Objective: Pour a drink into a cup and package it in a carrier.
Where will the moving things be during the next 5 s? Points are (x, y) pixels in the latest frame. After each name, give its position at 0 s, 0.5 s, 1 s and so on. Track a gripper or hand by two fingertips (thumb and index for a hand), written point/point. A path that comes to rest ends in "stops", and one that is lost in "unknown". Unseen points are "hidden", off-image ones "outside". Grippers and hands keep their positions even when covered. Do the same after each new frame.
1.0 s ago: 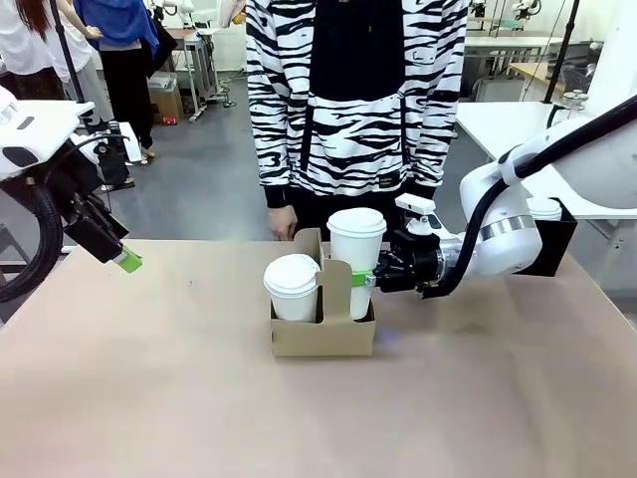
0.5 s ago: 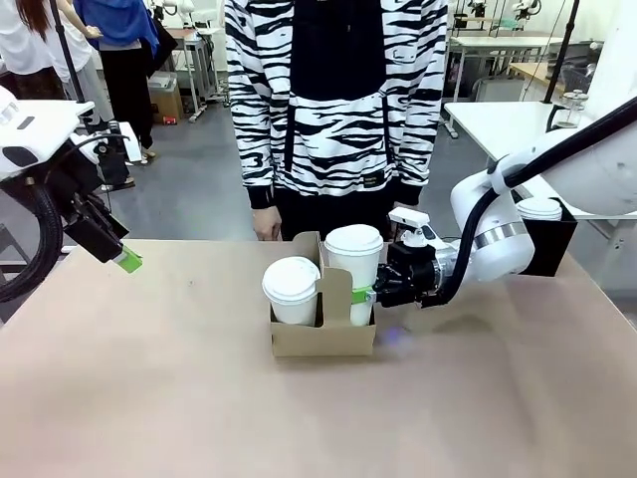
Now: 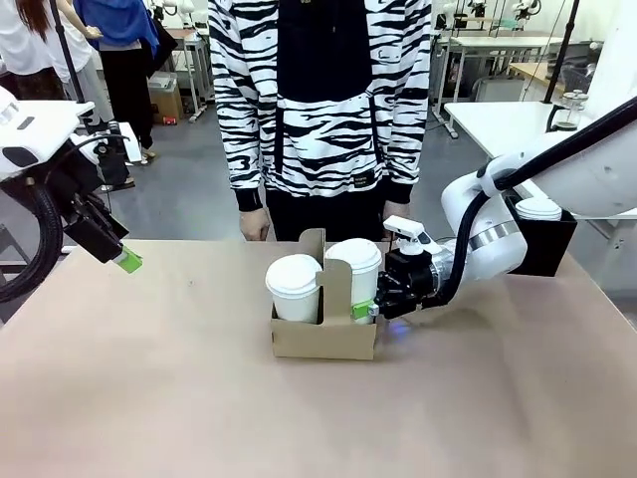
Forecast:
white lidded paper cup: (352, 291) (355, 300) (356, 299) (356, 299) (356, 299) (356, 299) (356, 299) (356, 299) (359, 297) (375, 242) (428, 185)
white lidded paper cup: (296, 300) (296, 300) (296, 300) (296, 300) (296, 300) (296, 300) (296, 300) (296, 300) (297, 298) (333, 250) (411, 192)
brown cardboard cup carrier: (323, 305) (323, 305) (323, 305) (323, 305) (323, 305) (323, 305) (323, 305) (323, 305) (325, 303) (352, 256) (417, 198)
hand on the left: (264, 238)/(257, 246) (274, 237)/(267, 246) (275, 237)/(269, 246) (270, 237)/(264, 246) (269, 238)/(263, 247) (271, 239)/(264, 247) (297, 227)/(290, 237) (326, 215)/(310, 225) (332, 251)/(322, 262) (369, 193)/(359, 203) (430, 143)/(427, 149)
hand on the right: (385, 232)/(389, 242) (389, 232)/(392, 242) (391, 233)/(395, 241) (388, 234)/(392, 241) (388, 235)/(391, 242) (394, 232)/(392, 240) (402, 235)/(405, 242) (418, 234)/(414, 240) (409, 216)/(408, 224) (374, 181)/(373, 189) outside
robot's right gripper: (330, 293)/(357, 312) (332, 291)/(358, 312) (347, 280)/(373, 302) (393, 263)/(413, 284) (467, 251)/(466, 266) (475, 260)/(466, 270) stops

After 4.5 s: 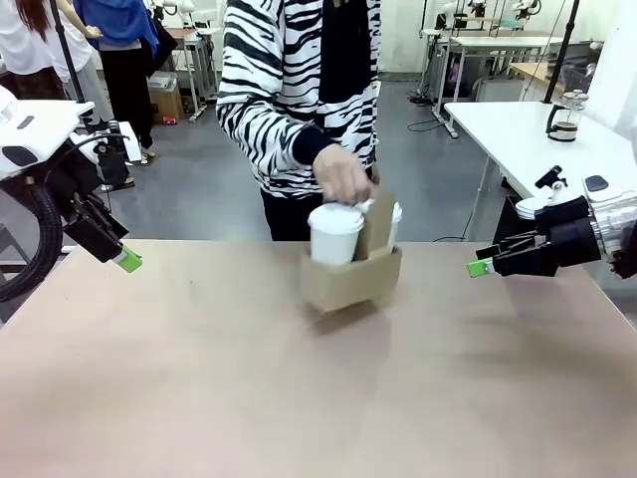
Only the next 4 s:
white lidded paper cup: (375, 242) (428, 185) (482, 127) (527, 121) (559, 121) (564, 122) stops
white lidded paper cup: (333, 250) (411, 192) (488, 133) (552, 126) (592, 119) hidden hidden hidden hidden
brown cardboard cup carrier: (352, 256) (417, 198) (481, 139) (538, 130) (575, 122) stops
hand on the left: (369, 193)/(359, 203) (430, 143)/(427, 149) (492, 94)/(496, 96) (556, 91)/(561, 93) (592, 87)/(598, 88) (598, 89)/(605, 92) (602, 89)/(610, 93) (599, 80)/(606, 81) outside
hand on the right: (374, 181)/(373, 189) outside outside outside outside outside outside outside (464, 162)/(457, 167)

